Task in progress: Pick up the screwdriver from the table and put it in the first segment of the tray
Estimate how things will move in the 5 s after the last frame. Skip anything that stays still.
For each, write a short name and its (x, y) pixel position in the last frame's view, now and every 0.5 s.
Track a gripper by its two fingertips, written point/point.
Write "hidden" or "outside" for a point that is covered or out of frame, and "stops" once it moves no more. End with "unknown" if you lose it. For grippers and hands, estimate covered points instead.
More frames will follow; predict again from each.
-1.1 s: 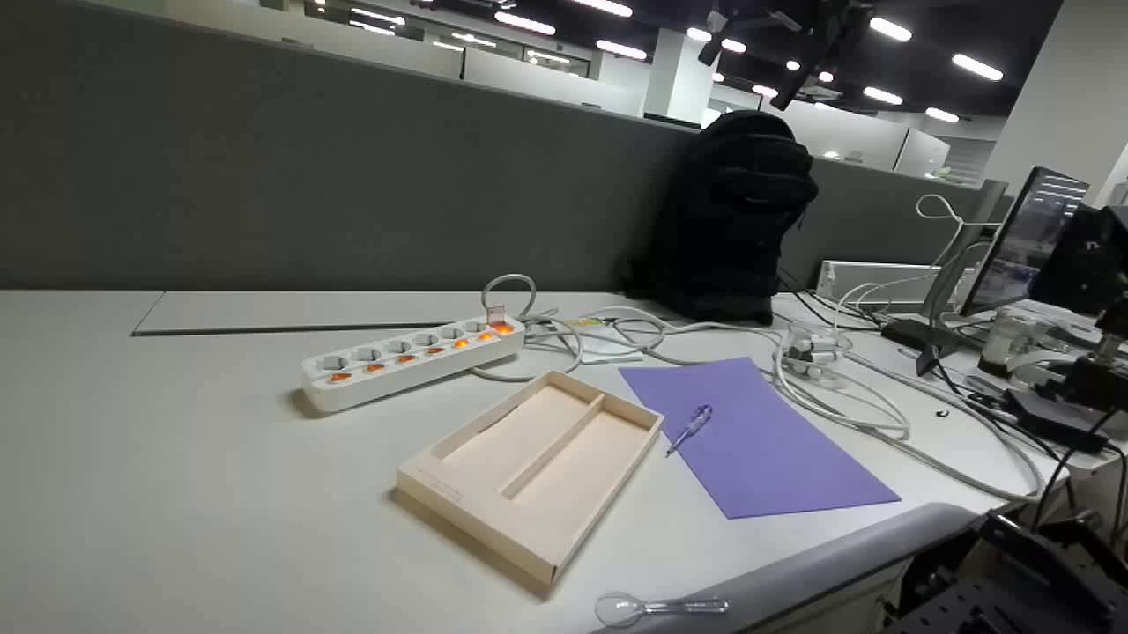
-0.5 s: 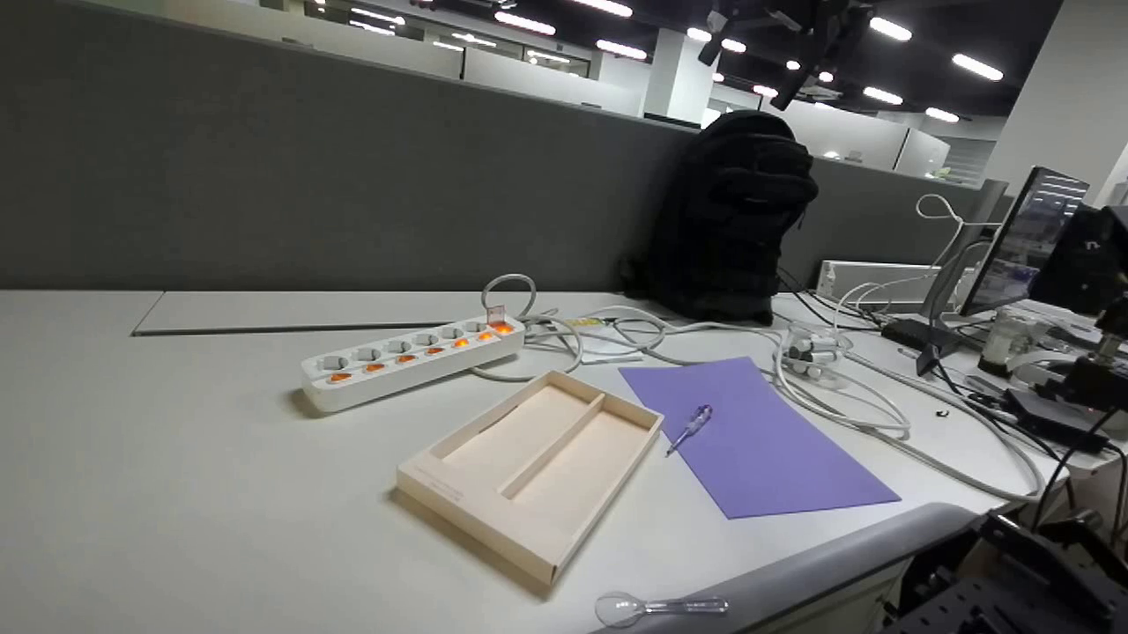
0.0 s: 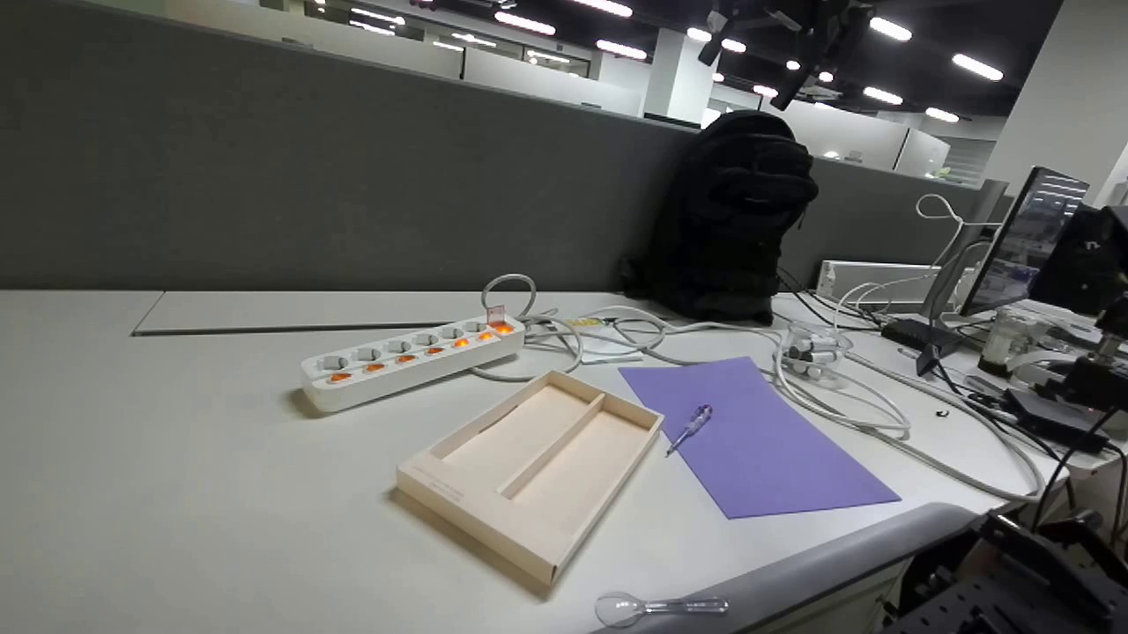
gripper: (774, 104)/(708, 64) (742, 110)/(679, 76) (723, 174)/(663, 145) (735, 237)/(674, 213) (735, 256)/(674, 234) (733, 309)/(672, 290) (722, 347)/(664, 324) (719, 376)/(662, 349) (740, 404)/(681, 377) (742, 410)/(683, 384) (738, 421)/(687, 399)

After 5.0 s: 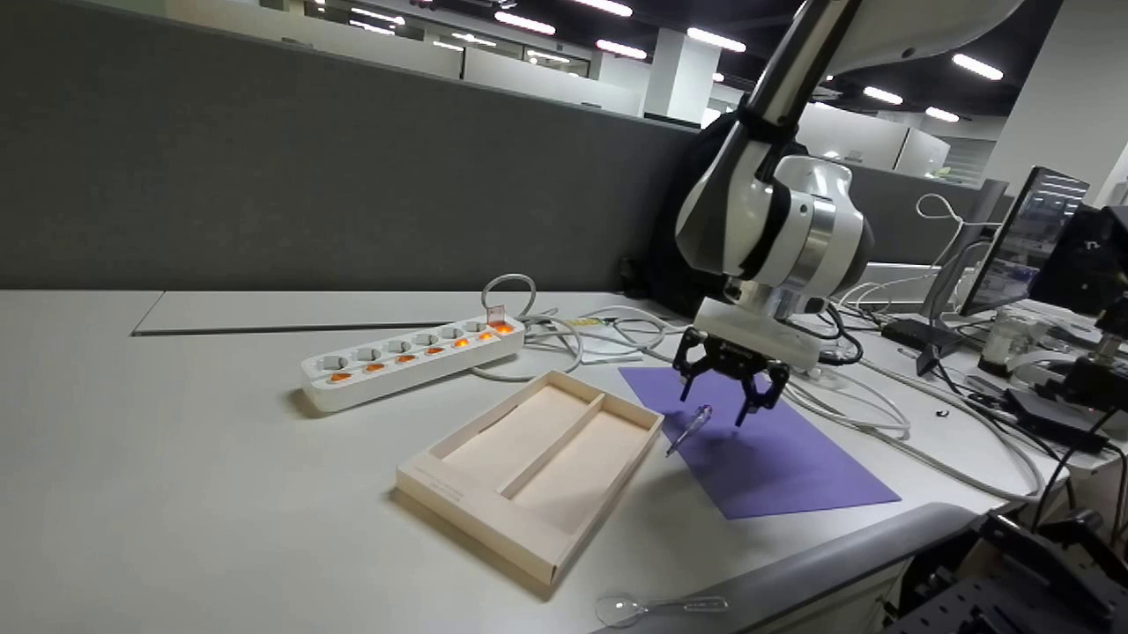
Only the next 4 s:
clear-handled screwdriver: (691, 428) (693, 429) (697, 435) (690, 439) (664, 429) (639, 420) (621, 415) (615, 417) (610, 419)
gripper: (738, 421)/(687, 399) (713, 423)/(692, 414) (707, 423)/(695, 418) (695, 430)/(681, 427) (668, 407)/(654, 405) (639, 394)/(626, 389) (633, 405)/(620, 400) (634, 405)/(620, 400) (648, 407)/(604, 390)

